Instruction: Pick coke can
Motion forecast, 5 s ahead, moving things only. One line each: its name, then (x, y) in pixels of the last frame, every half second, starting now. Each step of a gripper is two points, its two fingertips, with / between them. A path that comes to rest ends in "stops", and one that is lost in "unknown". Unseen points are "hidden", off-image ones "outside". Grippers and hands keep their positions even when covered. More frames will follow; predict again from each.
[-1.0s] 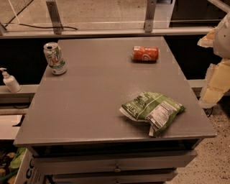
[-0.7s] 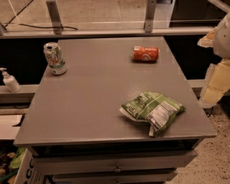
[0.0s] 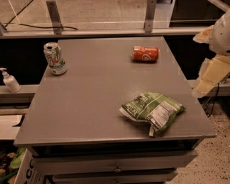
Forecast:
red coke can: (146, 54) (146, 54) (146, 54) (146, 54) (146, 54) (146, 54) (146, 54) (145, 52) (143, 50) (141, 46) (143, 39)
robot gripper with yellow fingers: (195, 95)/(194, 39) (182, 87)/(184, 38) (168, 79)/(174, 37) (158, 73)/(167, 36) (156, 71)/(167, 36) (152, 67)/(167, 35) (149, 65)/(166, 37) (148, 61)/(159, 43) (148, 56)/(155, 46) (150, 54)/(154, 47) (152, 51)/(155, 46)

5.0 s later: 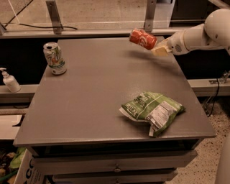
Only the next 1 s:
red coke can: (143, 39) (142, 40) (138, 42)

